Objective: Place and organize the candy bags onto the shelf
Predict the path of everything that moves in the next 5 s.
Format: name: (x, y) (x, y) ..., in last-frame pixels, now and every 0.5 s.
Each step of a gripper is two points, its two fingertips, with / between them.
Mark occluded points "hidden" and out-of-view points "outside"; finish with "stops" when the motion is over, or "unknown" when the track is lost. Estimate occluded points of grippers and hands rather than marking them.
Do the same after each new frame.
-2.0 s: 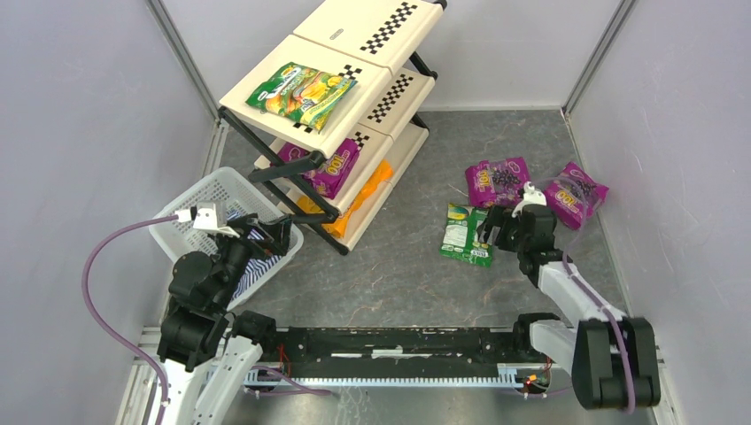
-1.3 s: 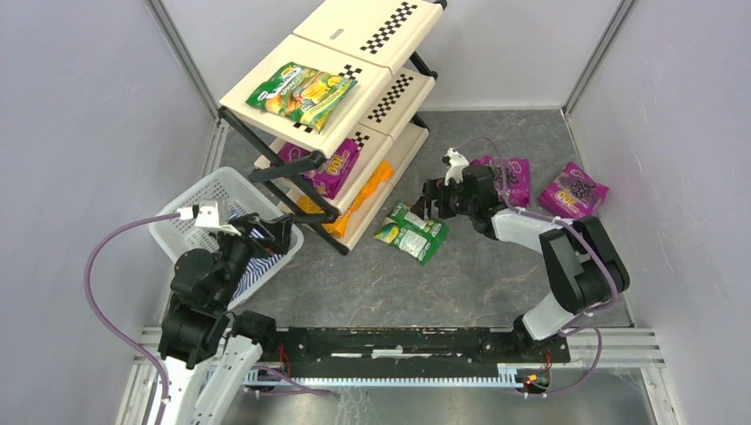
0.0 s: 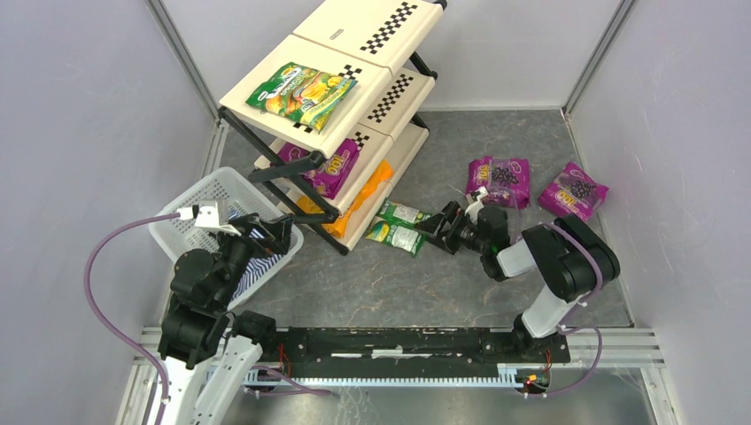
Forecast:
green candy bag: (398, 227) (395, 225) (397, 224) (411, 224) (439, 172) (410, 72) (372, 33) (358, 36) (352, 37) stops
right gripper: (415, 227)/(428, 238) (406, 224)/(421, 237) (408, 228)/(415, 234) (423, 227)/(428, 230) (440, 170)/(446, 175) (414, 69)/(420, 75) (386, 35)/(391, 40) (372, 40)/(377, 44) (367, 41)/(371, 46) (364, 42)/(368, 48) (365, 44)/(370, 52)

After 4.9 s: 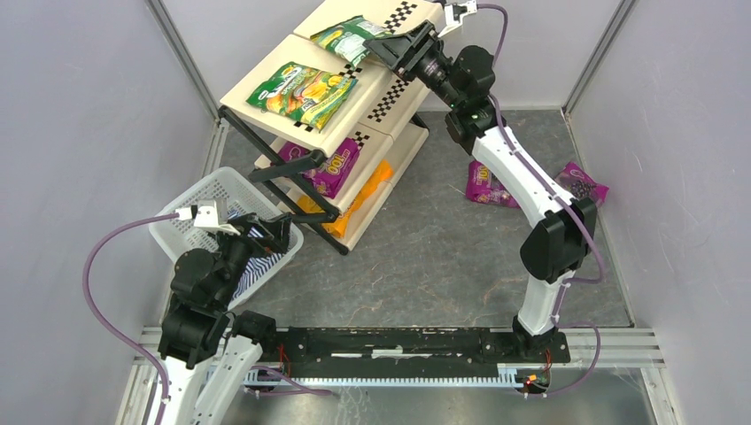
purple candy bag: (499, 182) (499, 182) (499, 182) (499, 182) (499, 182) (499, 182) (499, 182) (499, 182) (499, 182) (493, 185) (440, 208)
left gripper: (284, 252)/(290, 217) (284, 252)/(290, 217) (284, 252)/(290, 217) (284, 252)/(290, 217) (284, 252)/(290, 217) (284, 252)/(290, 217) (284, 252)/(290, 217) (280, 249)/(286, 213) (281, 243)/(287, 207) (285, 236)/(292, 202) (284, 241)/(294, 207)
right gripper: (364, 43)/(368, 52) (373, 50)/(378, 57) (386, 48)/(391, 54) (379, 49)/(385, 55) (382, 47)/(391, 56) (392, 60)/(409, 76) (428, 157)/(443, 174) (478, 197)/(489, 209) (500, 163)/(507, 172) (491, 171)/(501, 180) (437, 200)/(451, 210)

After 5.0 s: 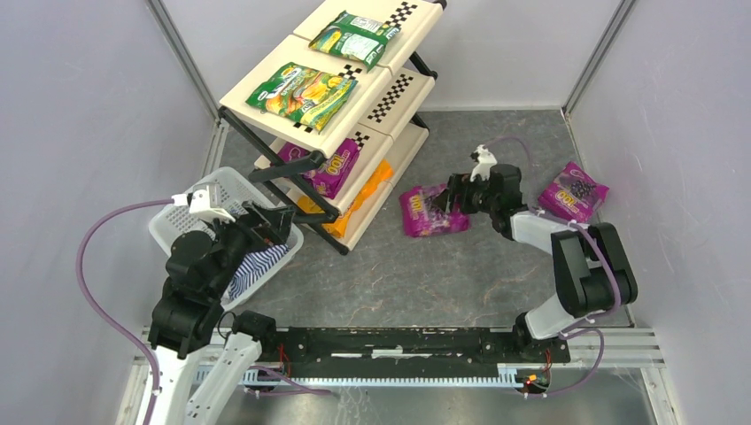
purple candy bag: (434, 210) (426, 215) (424, 216) (411, 218) (407, 218) (407, 219) (408, 221) (418, 221) (431, 179) (425, 116) (381, 110)
left gripper: (284, 242)/(295, 208) (289, 253)/(304, 221) (290, 255)/(308, 225) (291, 254)/(310, 224) (291, 254)/(310, 224) (290, 256)/(308, 226) (289, 258)/(305, 228) (288, 261)/(304, 229) stops
right gripper: (432, 203)/(446, 212) (447, 212)/(462, 221) (439, 218)/(458, 227) (430, 222)/(451, 232) (422, 220)/(442, 234) (423, 223)/(436, 233) (426, 226)/(433, 233) (434, 222)/(440, 227) (446, 181)/(452, 187) (443, 122)/(449, 128) (397, 111)/(402, 116)

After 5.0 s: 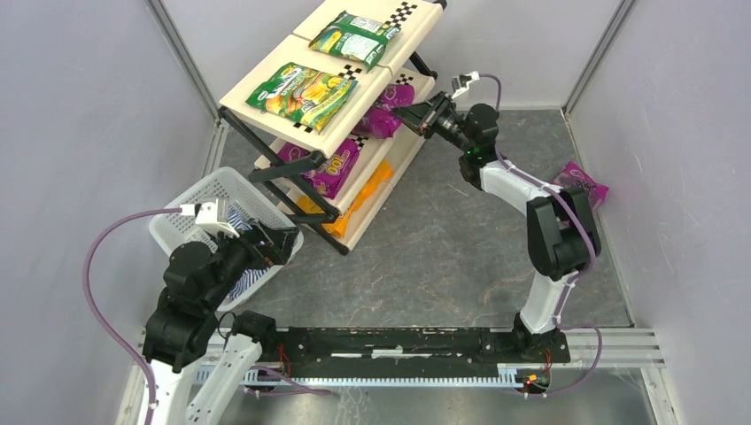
purple candy bag: (377, 110) (360, 115) (360, 118) stops
purple candy bag: (574, 195) (574, 195) (574, 195) (574, 195) (574, 195) (574, 195) (574, 195) (574, 195) (570, 196) (542, 199) (482, 203)
left gripper: (285, 264)/(299, 230) (284, 265)/(298, 230) (285, 263)/(299, 229) (287, 261)/(299, 228) (288, 260)/(300, 227) (286, 264)/(298, 228) (283, 268)/(296, 229) (280, 278)/(295, 236) (279, 280)/(295, 238) (281, 279)/(296, 237) (283, 276)/(299, 233)
right gripper: (393, 110)/(398, 115) (374, 113)/(379, 118) (373, 118)/(380, 125) (377, 125)/(387, 134) (412, 148)/(431, 163) (477, 193)/(486, 207) (535, 176)/(536, 188) (556, 176)/(560, 189) (553, 178)/(557, 191) (521, 186)/(526, 199) (468, 201)/(471, 216)

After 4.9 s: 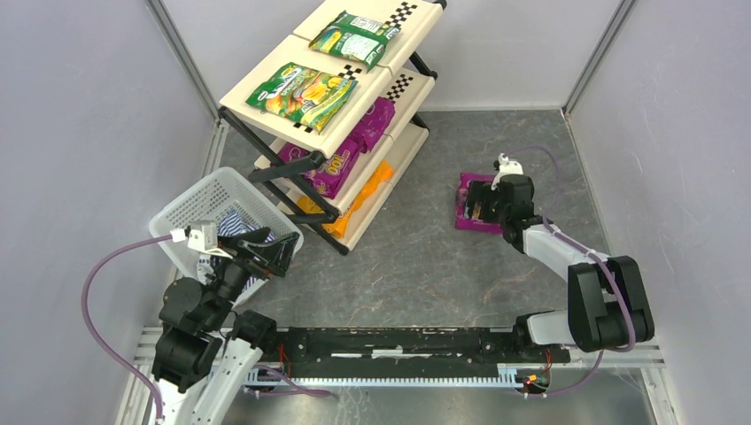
purple candy bag: (482, 203) (478, 205) (472, 207) (444, 211) (436, 212) (434, 212) (433, 212) (435, 212) (439, 215) (443, 217) (448, 161)
right gripper: (467, 202)/(469, 217) (475, 197)/(480, 210) (474, 188)/(487, 196) (429, 181)/(447, 187) (463, 215)/(479, 224) (457, 223)/(477, 235) (447, 218)/(466, 233) (446, 220)/(458, 230) (448, 222)/(455, 227) (450, 220)/(456, 224) (457, 167)/(463, 171)

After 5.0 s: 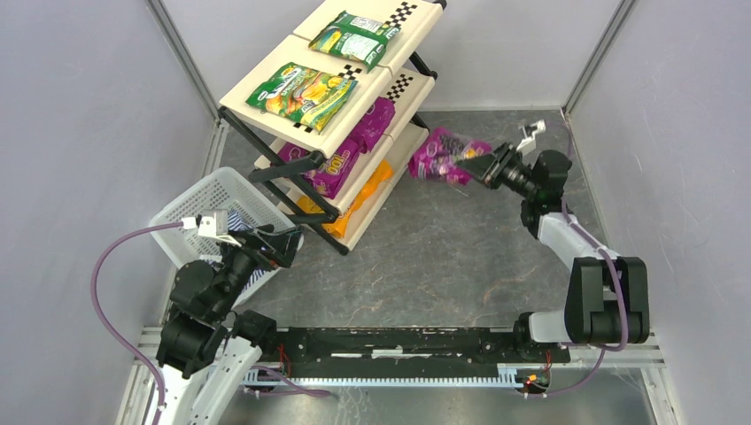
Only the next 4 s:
purple candy bag: (448, 156) (440, 66) (401, 72) (391, 73) stops
left gripper: (289, 267)/(302, 228) (292, 263)/(306, 225) (293, 259)/(305, 224) (293, 258)/(305, 224) (293, 258)/(304, 224) (291, 258)/(302, 224) (278, 256)/(287, 218) (220, 246)/(225, 184) (203, 243)/(208, 173)
right gripper: (458, 162)/(464, 167) (448, 75)/(454, 81) (408, 74)/(413, 79) (397, 74)/(402, 79) (395, 75)/(404, 84) (410, 91)/(427, 109) (446, 136)/(463, 155) (493, 148)/(503, 185) (543, 141)/(539, 195)

